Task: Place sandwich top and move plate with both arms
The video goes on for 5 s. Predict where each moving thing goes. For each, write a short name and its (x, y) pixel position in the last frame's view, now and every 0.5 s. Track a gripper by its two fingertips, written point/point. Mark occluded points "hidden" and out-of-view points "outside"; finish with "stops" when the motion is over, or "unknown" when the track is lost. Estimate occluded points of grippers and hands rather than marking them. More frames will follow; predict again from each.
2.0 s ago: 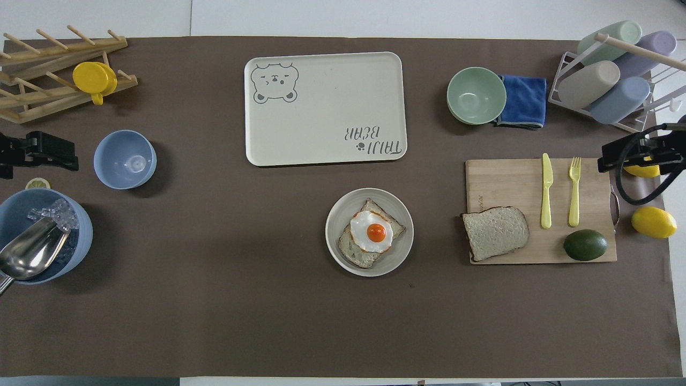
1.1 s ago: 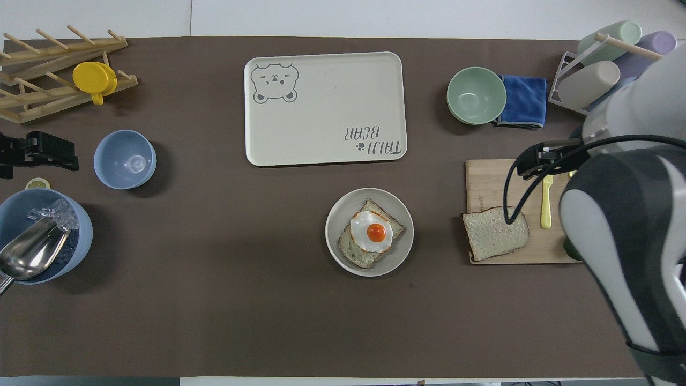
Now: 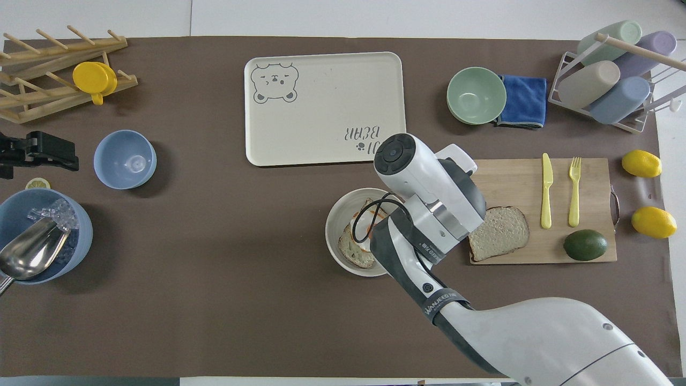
plain bread slice: (495, 232) (495, 232) (495, 232) (495, 232) (495, 232) (495, 232) (496, 232) (500, 234) (498, 235) (453, 236) (405, 238)
robot's left gripper: (70, 163)/(9, 171) (70, 163)/(8, 171) (66, 163)/(4, 171) (66, 163)/(4, 171) (66, 163)/(4, 171) (66, 163)/(4, 171) (66, 162)/(3, 171) (66, 162)/(4, 171) (71, 163)/(11, 172) (85, 175)/(28, 184) (90, 179)/(34, 188)
robot's right gripper: (474, 211)/(435, 210) (475, 221)/(438, 221) (480, 223)/(443, 224) (478, 225)/(452, 225) (483, 224)/(457, 225) (483, 224)/(461, 225) (481, 225)/(462, 226) (478, 227)/(467, 227) (476, 230)/(472, 231) (436, 227)/(433, 227) (391, 230)/(388, 230)

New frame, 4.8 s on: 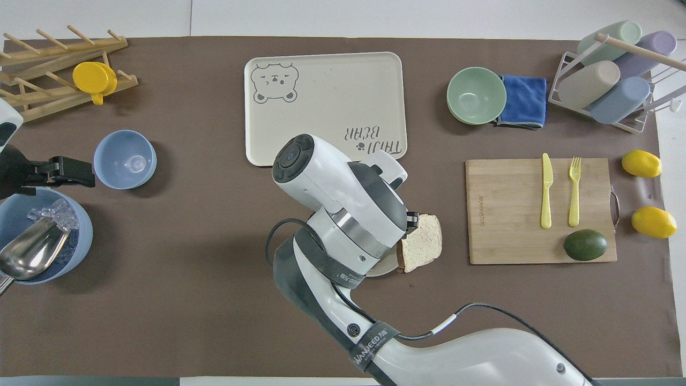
plain bread slice: (416, 242) (394, 234) (380, 225) (376, 219) stops
robot's left gripper: (87, 179)/(31, 188) (95, 182)/(40, 191) (98, 187)/(44, 195) (128, 189)/(77, 196) (160, 197)/(113, 201) (197, 200)/(154, 205) (257, 189)/(218, 194) (307, 195)/(270, 199) (324, 207)/(289, 210) (336, 218)/(306, 220) (331, 222)/(319, 223)
robot's right gripper: (405, 233)/(402, 233) (377, 224)/(374, 224) (355, 216)/(352, 215) (359, 208)/(348, 205) (362, 206)/(326, 189) (475, 162)/(429, 150) (602, 186)/(544, 180) (617, 199)/(559, 195) (632, 197)/(575, 197) (643, 195)/(586, 195) (663, 182)/(604, 181)

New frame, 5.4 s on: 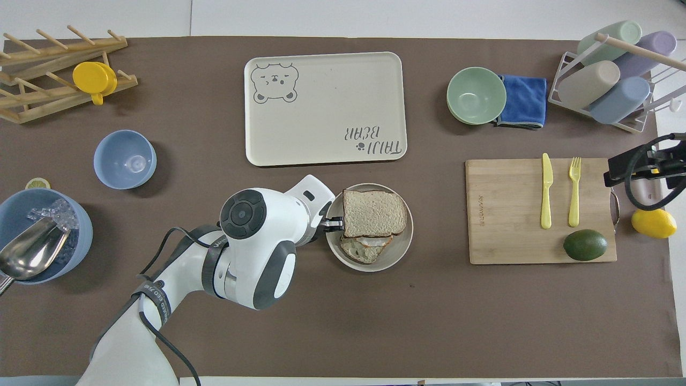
plain bread slice: (374, 213) (369, 203) (334, 134) (322, 96) (323, 85) (327, 89) stops
round white plate: (369, 227) (364, 217) (333, 152) (323, 113) (325, 100) (329, 104) stops
bread slice with fried egg: (370, 229) (366, 219) (335, 155) (324, 117) (326, 104) (330, 108) stops
robot's left gripper: (329, 225)/(328, 225) (325, 219)/(324, 219) (286, 158)/(285, 158) (283, 123)/(282, 124) (284, 107)/(282, 108) (291, 117)/(289, 118) (289, 110)/(262, 123) (236, 84)/(203, 104) (169, 94)/(126, 111) (95, 126)/(41, 135) (90, 174)/(32, 178)

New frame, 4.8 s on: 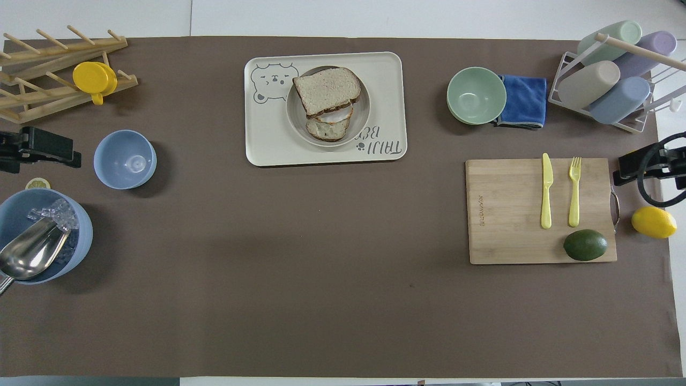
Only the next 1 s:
robot's left gripper: (74, 160)/(16, 166) (96, 166)/(39, 170) (100, 166)/(44, 168)

